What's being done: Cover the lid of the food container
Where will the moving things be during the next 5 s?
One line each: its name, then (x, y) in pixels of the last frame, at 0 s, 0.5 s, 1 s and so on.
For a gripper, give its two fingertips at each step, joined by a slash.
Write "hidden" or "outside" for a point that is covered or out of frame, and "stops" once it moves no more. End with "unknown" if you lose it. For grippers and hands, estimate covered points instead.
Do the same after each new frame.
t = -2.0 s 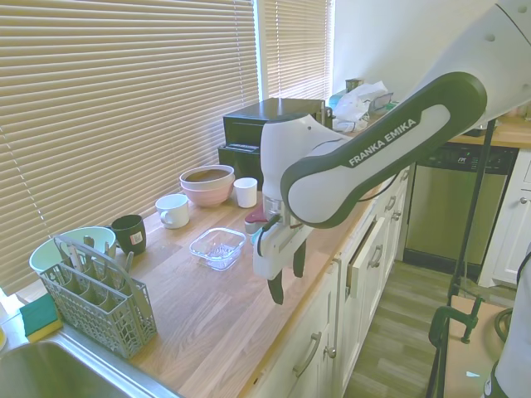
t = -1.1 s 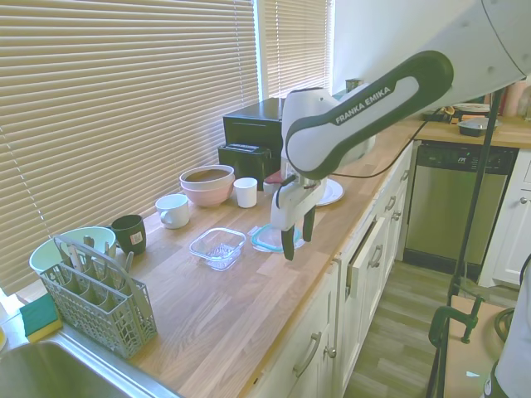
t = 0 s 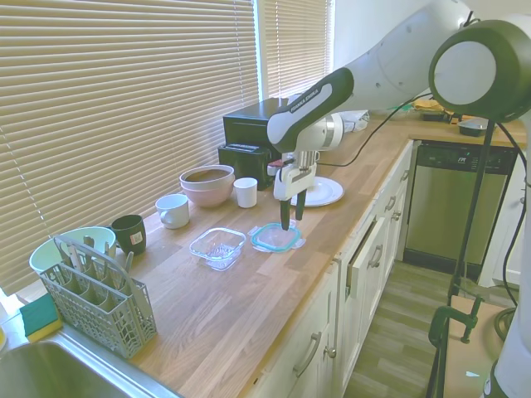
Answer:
clear lid with teal rim: (276, 237) (276, 237) (276, 237) (276, 237) (276, 237) (276, 237) (275, 238) (274, 240) (273, 242) (275, 235) (272, 222)
gripper: (298, 219)/(286, 227) (302, 214)/(291, 220) (294, 222)/(283, 226) (286, 224)/(275, 226) (286, 224)/(275, 226) (286, 224)/(275, 226) (286, 225)/(278, 227) (284, 228)/(280, 229) (282, 229)/(282, 229) (282, 213)/(282, 213) (275, 197)/(275, 197)

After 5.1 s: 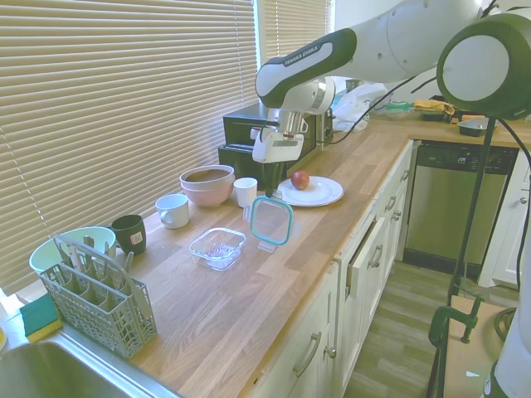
clear lid with teal rim: (271, 221) (264, 217) (255, 212) (245, 207) (236, 204) (229, 214) (224, 224) (222, 233) (220, 241) stops
gripper: (272, 195)/(272, 195) (262, 191)/(262, 191) (248, 179)/(248, 179) (240, 176)/(240, 176) (229, 177)/(229, 177) (214, 192)/(214, 192) (207, 213)/(207, 213) (202, 229)/(202, 229) (199, 246)/(199, 246) (196, 248)/(196, 248) (199, 245)/(199, 245)

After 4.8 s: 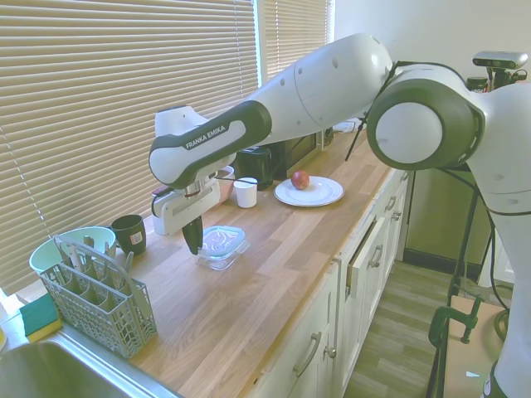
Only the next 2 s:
gripper: (197, 247)/(197, 247) (200, 243)/(200, 243) (202, 240)/(202, 240) (205, 236)/(198, 241) (220, 223)/(205, 232)

